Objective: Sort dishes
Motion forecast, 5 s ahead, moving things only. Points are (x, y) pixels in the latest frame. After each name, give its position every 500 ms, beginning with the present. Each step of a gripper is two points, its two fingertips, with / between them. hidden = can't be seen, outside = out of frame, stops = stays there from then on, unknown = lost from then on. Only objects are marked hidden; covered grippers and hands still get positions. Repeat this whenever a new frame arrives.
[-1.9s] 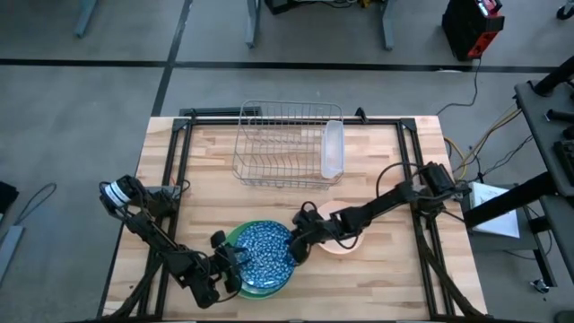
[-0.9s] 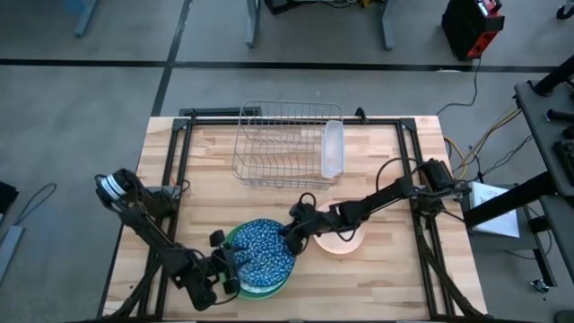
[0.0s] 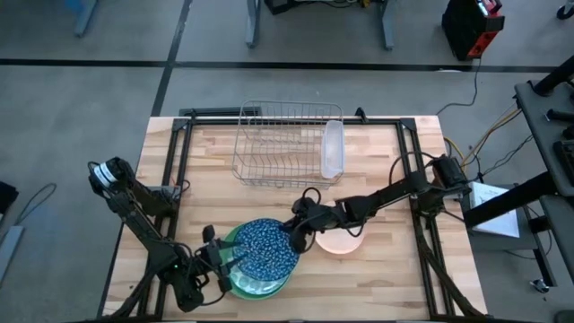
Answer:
blue speckled plate: (266, 249) (274, 256) (326, 274) (356, 284) (364, 289) (361, 285) (357, 269) stops
small pink plate: (338, 227) (338, 227) (338, 227) (338, 227) (338, 227) (338, 227) (335, 214) stops
left gripper: (242, 242)/(248, 254) (239, 232)/(245, 242) (239, 230)/(245, 240) (239, 230)/(245, 240) (239, 230)/(245, 240) (239, 230)/(245, 240) (239, 230)/(245, 240) (239, 230)/(245, 240) (239, 230)/(245, 240) (239, 227)/(246, 238) (240, 223)/(247, 234)
right gripper: (279, 227)/(281, 230) (284, 230)/(286, 232) (326, 246)/(328, 248) (351, 256)/(353, 257) (359, 259)/(361, 260) (357, 256)/(360, 257) (354, 244)/(357, 245) (354, 243)/(358, 245) (351, 241)/(360, 246) (352, 239)/(365, 246) (356, 236)/(371, 245)

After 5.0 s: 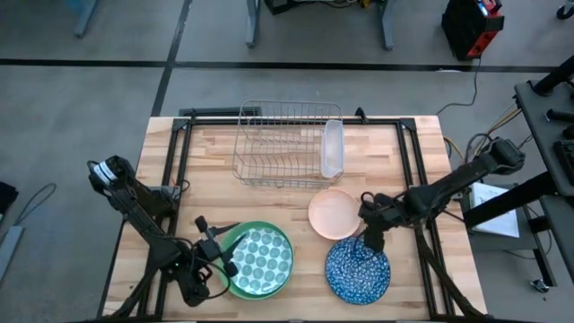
teal dotted plate: (260, 261) (260, 261) (261, 260) (263, 259) (264, 258) (263, 259) (264, 260) (264, 262) (267, 261) (270, 258) (274, 259)
large green plate: (257, 260) (257, 260) (257, 259) (258, 258) (259, 257) (259, 257) (259, 257) (259, 257) (261, 255) (264, 253) (270, 260)
left gripper: (240, 223)/(247, 234) (244, 237)/(249, 249) (245, 244)/(249, 256) (245, 246)/(248, 258) (243, 248)/(246, 259) (236, 249)/(240, 260) (239, 249)/(244, 260) (242, 249)/(248, 259) (247, 247)/(252, 257) (252, 244)/(257, 254) (250, 240)/(257, 249)
right gripper: (356, 236)/(371, 245) (332, 223)/(335, 233) (314, 224)/(314, 235) (301, 233)/(303, 246) (293, 239)/(297, 252) (291, 239)/(296, 251) (289, 239)/(293, 250) (289, 239)/(289, 249) (290, 238)/(289, 245) (291, 235)/(290, 241) (286, 233)/(287, 237)

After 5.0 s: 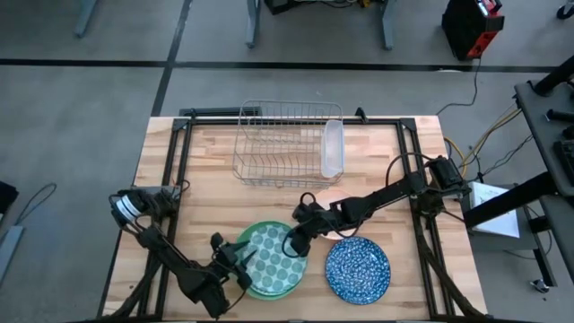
teal dotted plate: (274, 259) (270, 261) (266, 256) (262, 251) (258, 247) (256, 246) (254, 245) (224, 241) (205, 245) (204, 230) (213, 220)
left gripper: (250, 240)/(257, 249) (242, 228)/(248, 238) (240, 230)/(248, 242) (239, 233)/(247, 245) (238, 235)/(245, 247) (237, 236)/(242, 244) (237, 237)/(239, 242) (211, 233)/(215, 237) (194, 237)/(197, 239) (193, 220)/(196, 223) (200, 212)/(202, 214)
right gripper: (286, 233)/(287, 237) (278, 231)/(279, 233) (274, 227)/(274, 230) (270, 224)/(270, 227) (268, 221)/(268, 226) (270, 221)/(269, 228) (272, 220)/(271, 229) (282, 217)/(280, 231) (285, 219)/(283, 232) stops

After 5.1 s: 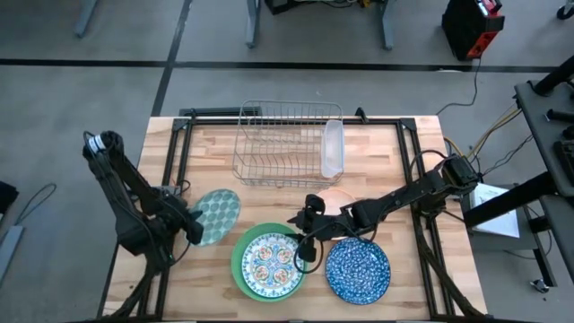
teal dotted plate: (214, 218) (219, 213) (221, 211) (222, 210) (226, 214) (227, 218) (227, 222) (228, 229) (227, 237) (227, 242) (226, 242)
white floral patterned plate: (273, 266) (273, 266) (273, 266) (273, 266) (273, 266) (274, 264) (281, 261) (290, 260) (292, 262) stops
large green plate: (269, 262) (269, 262) (269, 262) (269, 262) (269, 262) (270, 262) (277, 259) (287, 258) (289, 260) stops
left gripper: (201, 210)/(203, 213) (206, 209)/(208, 211) (209, 213)/(211, 215) (210, 218)/(212, 220) (213, 222)/(215, 224) (214, 225)/(216, 226) (213, 228)/(215, 230) (212, 235)/(214, 238) (211, 243)/(212, 246) (210, 248)/(212, 251) (209, 248)/(211, 251)
right gripper: (287, 221)/(285, 234) (287, 221)/(285, 234) (284, 228)/(283, 240) (280, 241)/(279, 249) (279, 246)/(279, 251) (284, 248)/(283, 252) (295, 245)/(295, 249) (293, 234)/(293, 241) (273, 216)/(273, 226) (258, 207)/(258, 219) (250, 211)/(249, 222)

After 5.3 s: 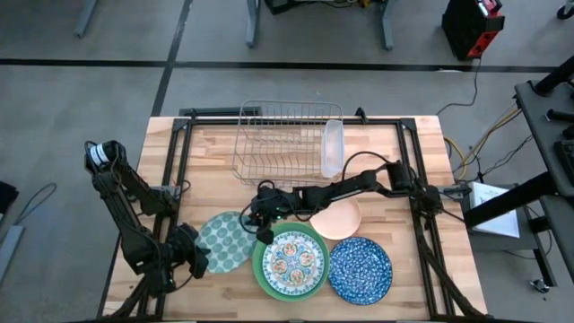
teal dotted plate: (226, 242) (225, 245) (225, 240) (228, 238) (231, 236) stops
left gripper: (209, 249)/(211, 251) (202, 240)/(211, 254) (197, 232)/(207, 248) (195, 227)/(205, 239) (193, 221)/(203, 231) (192, 217)/(202, 225) (192, 219)/(202, 228) (196, 221)/(206, 231) (212, 226)/(220, 240) (227, 232)/(234, 249) (241, 236)/(246, 255)
right gripper: (245, 214)/(244, 224) (246, 218)/(244, 224) (248, 219)/(247, 223) (249, 217)/(249, 222) (251, 215)/(251, 222) (252, 213)/(253, 222) (251, 211)/(253, 223) (253, 212)/(256, 226) (265, 223)/(268, 237) (277, 233)/(279, 248) (286, 238)/(289, 253)

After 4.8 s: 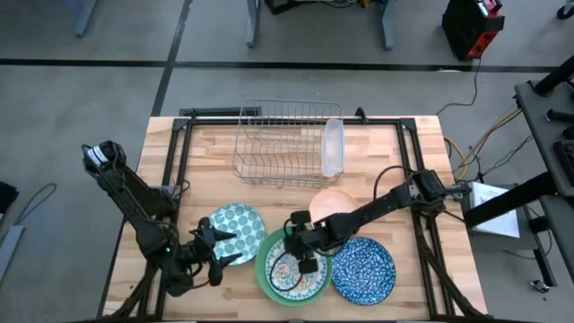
left gripper: (237, 235)/(243, 254) (247, 238)/(251, 256) (257, 242)/(258, 259) (263, 250)/(265, 263) (269, 258)/(272, 267) (274, 266)/(277, 272) (277, 268)/(279, 271) (277, 258)/(280, 261) (279, 241)/(281, 246) (280, 232)/(282, 243) (279, 236)/(283, 249)
right gripper: (284, 240)/(286, 254) (289, 237)/(293, 250) (295, 235)/(299, 248) (301, 237)/(306, 251) (307, 239)/(312, 253) (310, 243)/(313, 253) (307, 243)/(308, 250) (302, 240)/(302, 244) (298, 236)/(299, 240) stops

